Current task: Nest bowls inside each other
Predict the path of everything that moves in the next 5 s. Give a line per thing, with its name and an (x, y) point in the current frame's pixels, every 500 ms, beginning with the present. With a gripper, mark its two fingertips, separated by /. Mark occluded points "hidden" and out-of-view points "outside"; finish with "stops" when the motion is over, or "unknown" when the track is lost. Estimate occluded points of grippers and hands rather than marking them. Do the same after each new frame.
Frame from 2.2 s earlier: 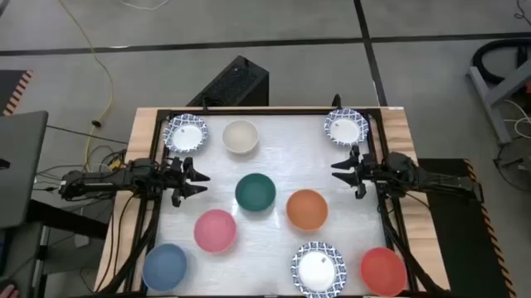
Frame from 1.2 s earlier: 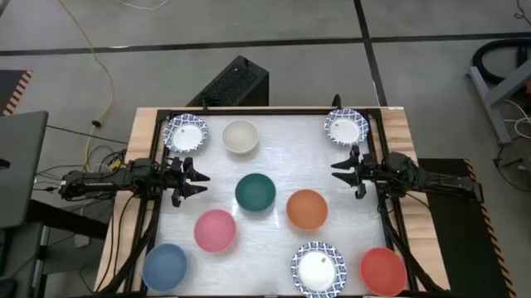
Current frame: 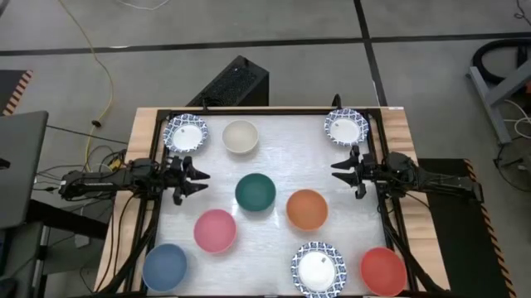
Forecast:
robot's left gripper: (210, 178)/(208, 186) (209, 168)/(209, 174) (208, 163)/(209, 168) (197, 149)/(194, 153) (195, 137)/(196, 141) (189, 128)/(194, 134) (184, 132)/(191, 139) (196, 142)/(201, 153) (191, 146)/(197, 157) stops
robot's right gripper: (330, 175)/(330, 167) (330, 169)/(330, 160) (330, 167)/(330, 163) (335, 148)/(335, 148) (346, 137)/(344, 136) (349, 128)/(351, 123) (341, 142)/(347, 135) (331, 150)/(339, 138) (327, 147)/(335, 135) stops

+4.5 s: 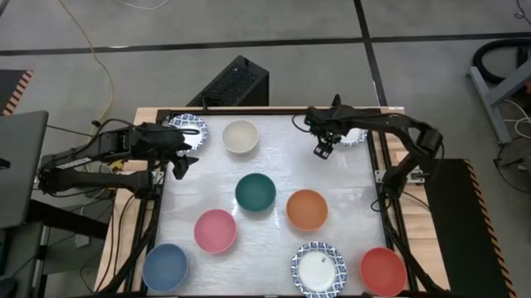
blue patterned paper plate: (346, 128) (346, 129) (342, 132) (341, 132) (340, 132) (339, 132) (318, 143) (303, 191) (311, 236) (316, 255) (318, 262)
robot's left gripper: (193, 148)/(199, 159) (192, 146)/(199, 157) (191, 142)/(198, 153) (191, 141)/(198, 152) (191, 143)/(198, 153) (190, 142)/(198, 152) (190, 140)/(198, 150) (190, 140)/(198, 150) (186, 135)/(196, 143) stops
robot's right gripper: (327, 146)/(334, 135) (329, 143)/(333, 138) (330, 140)/(330, 139) (334, 148)/(339, 141) (327, 147)/(335, 135) (329, 146)/(330, 145) (319, 153)/(319, 153) (321, 211)/(321, 210) (333, 256)/(333, 256) (338, 271)/(338, 271) (340, 275)/(340, 274)

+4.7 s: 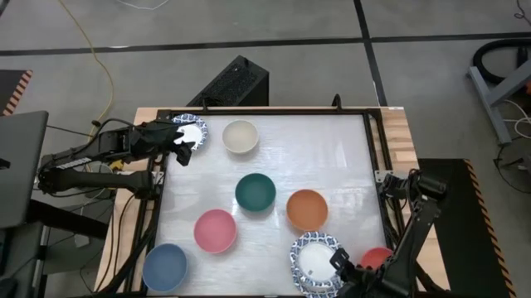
robot's left gripper: (186, 134)/(196, 142) (184, 132)/(194, 140) (183, 131)/(194, 139) (183, 131)/(194, 139) (188, 138)/(197, 147) (191, 146)/(200, 157) (198, 144)/(205, 155) (192, 149)/(200, 160) (192, 147)/(197, 154) (196, 153)/(196, 153) (200, 148)/(203, 152)
robot's right gripper: (339, 274)/(339, 273) (339, 279)/(338, 278) (343, 284)/(339, 276) (340, 291)/(333, 275) (342, 296)/(336, 280) (332, 278)/(328, 261) (328, 273)/(325, 257) (324, 267)/(322, 251) (323, 263)/(321, 247) (319, 256)/(318, 240) (317, 250)/(318, 234)

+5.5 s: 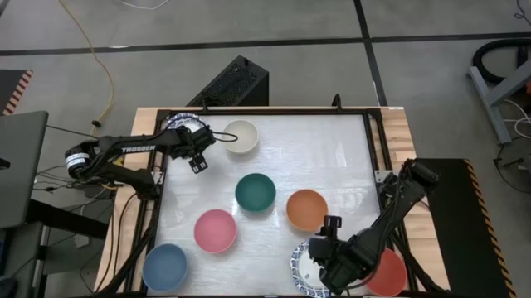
blue patterned paper plate: (185, 131) (184, 130) (190, 127) (202, 120) (221, 112) (235, 114) (235, 116) (237, 117) (240, 117) (249, 125) (280, 166)
robot's left gripper: (192, 145)/(198, 157) (194, 150)/(194, 151) (198, 150)/(198, 150) (204, 134)/(204, 134) (219, 134)/(219, 134) (228, 137)/(228, 137) (228, 137)/(228, 137) (229, 139)/(229, 139) (231, 142)/(231, 143) (230, 139)/(232, 147) (206, 124)/(214, 135)
robot's right gripper: (315, 248)/(317, 233) (311, 243)/(314, 228) (312, 233)/(319, 220) (309, 190)/(320, 180) (303, 140)/(313, 137) (272, 120)/(278, 118) (249, 119)/(254, 117) (251, 114)/(255, 114) (252, 117)/(252, 117) (264, 114)/(264, 114) (298, 149)/(298, 149)

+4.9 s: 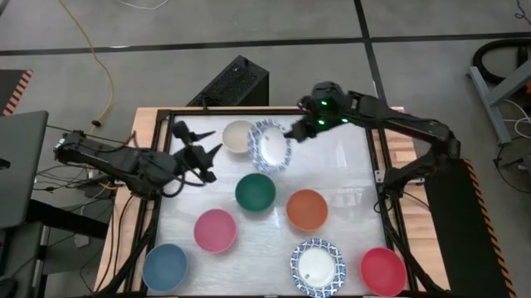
blue patterned paper plate: (270, 147) (308, 216) (319, 248) (324, 261) (322, 268) (319, 269) (317, 268) stops
robot's left gripper: (215, 130)/(222, 141) (193, 116)/(201, 127) (195, 117)/(204, 128) (196, 117)/(205, 127) (194, 113)/(204, 122) (195, 112)/(204, 120) (196, 112)/(205, 121) (197, 112)/(205, 121) (197, 112)/(206, 121) (206, 121)/(213, 131) (210, 166)/(211, 176)
robot's right gripper: (285, 136)/(285, 136) (328, 200)/(328, 200) (342, 234)/(342, 234) (349, 247)/(349, 247) (344, 260)/(344, 260) (341, 260)/(341, 260) (337, 259)/(339, 258) (336, 257)/(341, 258) (334, 243)/(339, 244) (329, 220)/(334, 221) (323, 195)/(323, 192)

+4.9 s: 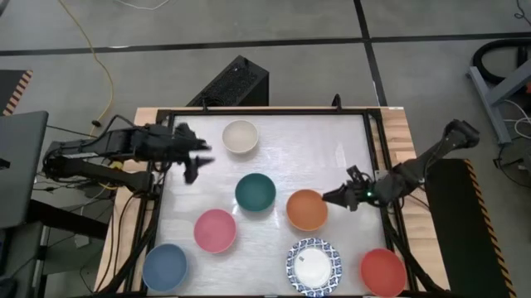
blue bowl: (165, 267) (165, 267) (165, 267) (165, 267) (165, 267) (163, 265) (173, 259) (201, 220) (240, 162) (269, 135) (276, 120)
robot's left gripper: (213, 150)/(215, 160) (182, 203)/(182, 213) (173, 219)/(170, 230) (174, 237)/(169, 249) (174, 239)/(169, 250) (172, 245)/(172, 246) (175, 242)/(175, 242) (189, 211)/(189, 211) (227, 147)/(227, 147) (260, 120)/(260, 120) (255, 103)/(255, 103)
robot's right gripper: (323, 198)/(324, 195) (320, 188)/(321, 184) (320, 188)/(322, 184) (320, 188)/(322, 184) (320, 188)/(322, 184) (320, 189)/(322, 185) (321, 189)/(323, 186) (321, 177)/(324, 175) (319, 163)/(322, 160) (308, 139)/(312, 135) (299, 131)/(306, 127)

